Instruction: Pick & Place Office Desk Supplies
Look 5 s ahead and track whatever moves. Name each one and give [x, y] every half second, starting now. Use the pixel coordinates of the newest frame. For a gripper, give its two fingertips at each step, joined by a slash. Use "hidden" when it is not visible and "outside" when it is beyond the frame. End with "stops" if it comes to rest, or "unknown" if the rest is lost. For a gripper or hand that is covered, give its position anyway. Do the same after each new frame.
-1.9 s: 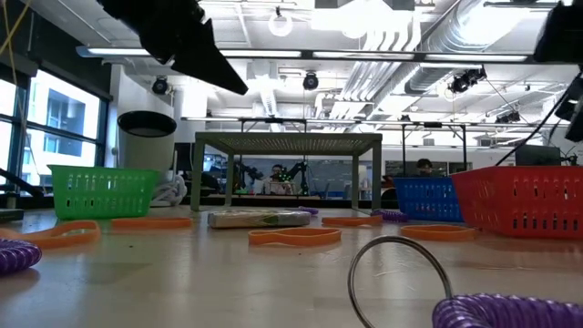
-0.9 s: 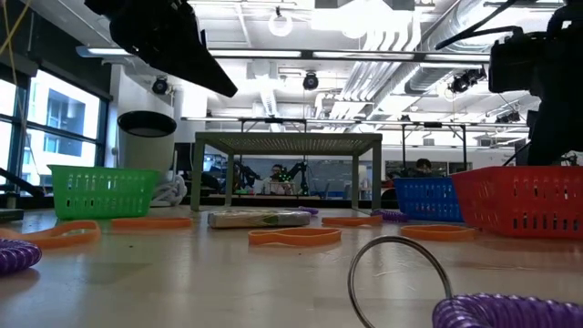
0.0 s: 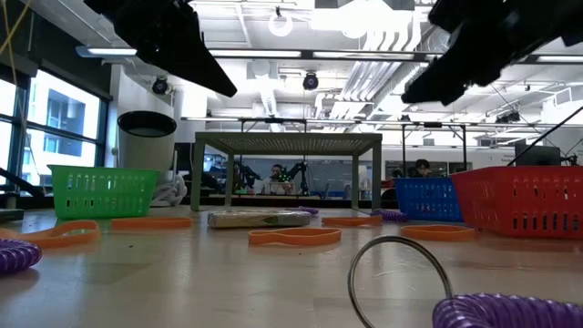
purple coil keychain: [300, 211] [300, 211] [300, 211] [300, 211] [300, 211] [301, 211] [301, 191] [300, 166] [301, 137] [315, 93] [328, 49]
robot's left gripper: [234, 91]/[234, 90] [281, 116]/[278, 116] [300, 179]/[302, 185] [298, 199]/[303, 207] [293, 210]/[299, 215] [284, 236]/[288, 240] [281, 242]/[281, 243] [293, 190]/[293, 190] [313, 104]/[313, 104] [326, 52]/[326, 51] [336, 29]/[336, 28]
robot's right gripper: [409, 90]/[401, 100] [420, 26]/[405, 44] outside/[425, 9] outside/[416, 17] outside/[415, 12] outside/[415, 10] outside/[415, 10] outside/[415, 10] outside/[415, 13] [377, 49]/[369, 61] [361, 47]/[353, 62]

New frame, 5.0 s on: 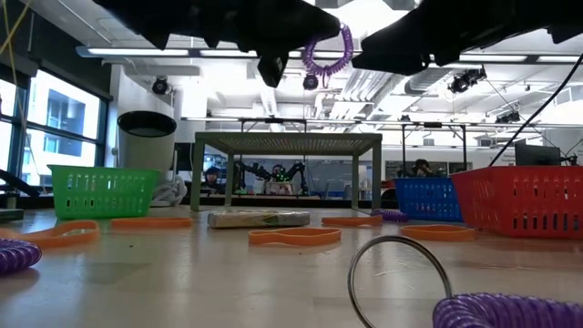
purple coil keychain: [328, 49] [330, 51] [332, 53] [336, 60] [351, 86] [404, 99] [445, 119] [444, 154] hidden hidden hidden
robot's left gripper: [336, 29]/[336, 28] [338, 26]/[338, 26] [338, 28]/[338, 28] [337, 31]/[337, 28] [339, 26]/[337, 6] [318, 87]/[317, 69] [304, 111]/[303, 95] [292, 125]/[290, 109] [291, 122]/[288, 104] [290, 116]/[288, 99] [196, 109]/[172, 105]
robot's right gripper: [361, 47]/[353, 62] [350, 46]/[340, 61] [329, 47]/[322, 55] [332, 69]/[331, 69] [338, 85]/[337, 86] [398, 105]/[398, 105] [444, 126]/[444, 126] [437, 166]/[437, 166] [434, 171]/[441, 169] [427, 124]/[434, 127] [410, 32]/[404, 53]

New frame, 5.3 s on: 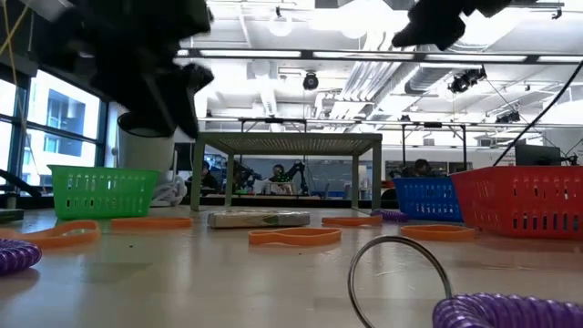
orange rubber band: [151, 222] [151, 222] [151, 222] [153, 222] [166, 208] [207, 163] [271, 96] [289, 67] [285, 70] [283, 74] [286, 75]
robot's left gripper: [195, 136]/[173, 135] [178, 194]/[157, 195] [180, 214]/[162, 219] [158, 240]/[149, 244] [170, 217]/[170, 217] [222, 143]/[222, 143] [277, 67]/[278, 67] [287, 49]/[287, 49] stops
robot's right gripper: [406, 19]/[392, 41] [390, 22]/[378, 44] [390, 18]/[378, 42] [407, 4]/[386, 35] [406, 9]/[385, 39] [396, 36]/[376, 61] [353, 19]/[351, 41] [304, 45]/[313, 64] [289, 52]/[298, 71] [292, 68]/[293, 69] [294, 69]/[294, 69]

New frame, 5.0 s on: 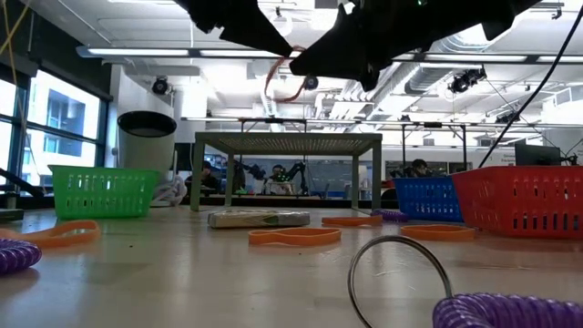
orange rubber band: [286, 75] [322, 86] [424, 49] hidden hidden hidden hidden hidden hidden hidden hidden
robot's left gripper: [288, 49]/[289, 50] [292, 62]/[296, 65] [289, 54]/[293, 55] [267, 94]/[266, 94] [242, 117]/[237, 118] [242, 117]/[237, 118] [242, 117]/[237, 118] [237, 117]/[233, 116] [233, 96]/[228, 91] [232, 103]/[226, 101] [232, 103]/[226, 101]
robot's right gripper: [294, 69]/[294, 69] [331, 71]/[331, 71] [439, 34]/[439, 34] [547, 116]/[547, 116] [568, 162]/[568, 162] [552, 166]/[551, 167] [493, 112]/[488, 122] [408, 84]/[398, 93] [386, 169]/[379, 168] [393, 211]/[385, 204] [412, 216]/[403, 207]

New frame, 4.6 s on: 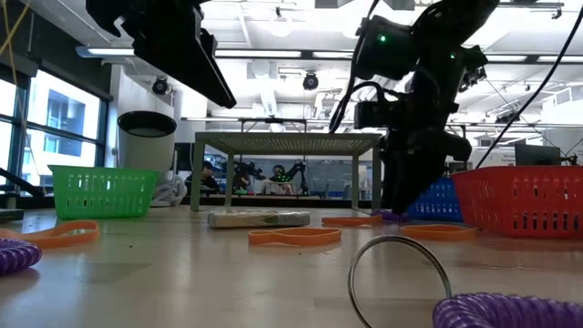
purple coil keychain: [389, 216] [389, 216] [389, 216] [389, 216] [389, 216] [386, 216] [383, 210] [391, 179] [435, 133] [486, 66] [465, 103]
red plastic basket: [527, 201] [537, 200] stops
robot's left gripper: [232, 102]/[226, 101] [232, 103]/[226, 101] [232, 103]/[226, 101] [232, 103]/[226, 101] [232, 103]/[226, 101] [232, 103]/[226, 101] [232, 103]/[226, 101] [231, 103]/[225, 102] [221, 104]/[214, 101] [216, 86]/[206, 77] [234, 96]/[228, 91]
robot's right gripper: [393, 211]/[385, 204] [413, 216]/[404, 207] [400, 213]/[391, 206] [393, 211]/[385, 205] [395, 226]/[388, 219] [393, 225]/[391, 223] [391, 221]/[391, 221] [396, 175]/[395, 175] [459, 137]/[459, 137] [499, 67]/[498, 67] [465, 92]/[465, 92]

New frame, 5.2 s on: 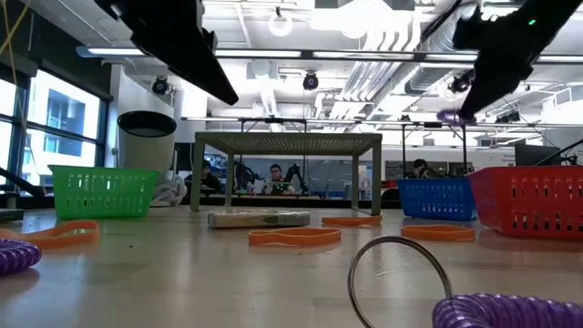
purple coil keychain: [456, 118] [447, 168] hidden hidden hidden hidden hidden hidden hidden hidden hidden
robot's left gripper: [234, 99]/[228, 93] [227, 99]/[219, 91] [225, 101]/[217, 94] [226, 100]/[217, 94] [226, 103]/[219, 96] [228, 123]/[222, 119] [236, 113]/[224, 106] [224, 136]/[198, 131] [244, 154]/[230, 139] [242, 158]/[242, 163] [243, 172]/[256, 181]
robot's right gripper: [460, 119]/[460, 119] [452, 166]/[452, 166] [441, 172]/[449, 172] [439, 117]/[447, 128] [438, 38]/[434, 59] [426, 2]/[421, 20] outside/[431, 8] outside outside outside outside

